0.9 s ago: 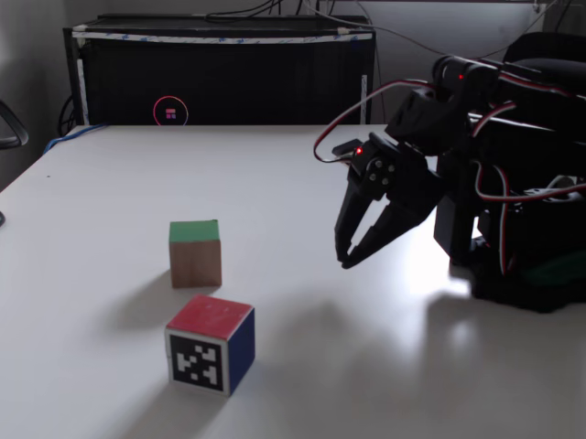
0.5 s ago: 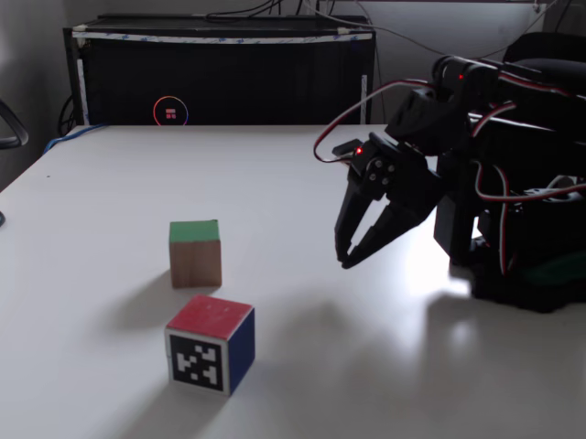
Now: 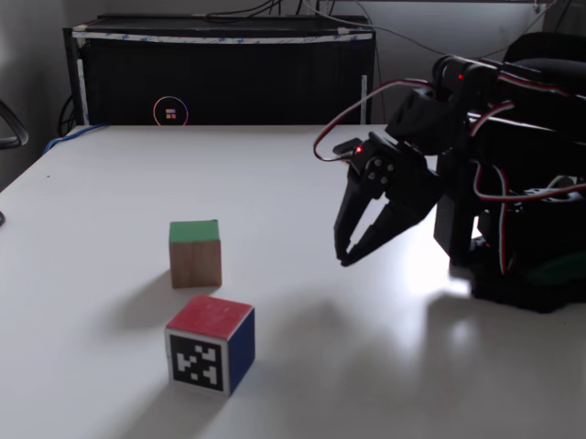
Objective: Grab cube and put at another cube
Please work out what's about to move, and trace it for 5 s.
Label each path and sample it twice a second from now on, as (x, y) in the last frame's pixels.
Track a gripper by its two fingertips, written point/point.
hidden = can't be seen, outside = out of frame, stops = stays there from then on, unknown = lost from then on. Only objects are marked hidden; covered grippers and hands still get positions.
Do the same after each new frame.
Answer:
wooden cube with green top: (195, 253) (195, 253) (195, 253) (195, 253) (198, 248) (206, 234) (215, 220) (236, 223) (235, 247) (223, 264) (217, 273)
gripper: (343, 264)/(343, 264) (314, 202)/(298, 195) (279, 194)/(211, 181) (241, 216)/(170, 214) (228, 241)/(157, 241) (227, 263)/(167, 267) (223, 246)/(178, 243) (261, 233)/(210, 224) (257, 258)/(203, 253) (251, 281)/(195, 280) (245, 289)/(188, 289)

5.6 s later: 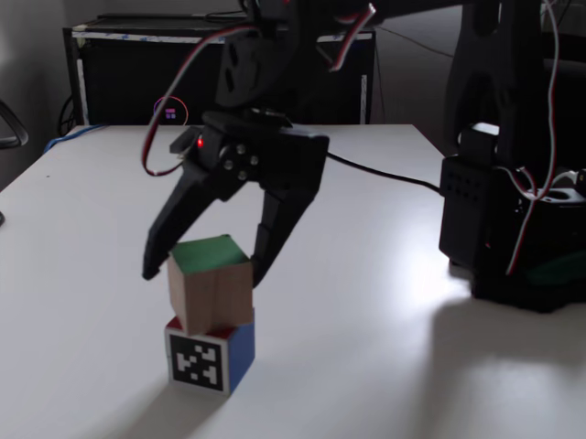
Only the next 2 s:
gripper: (245, 290)/(153, 291) (304, 184)/(240, 144) (306, 245)/(306, 245) (343, 263)/(342, 262) (342, 260)/(342, 260)

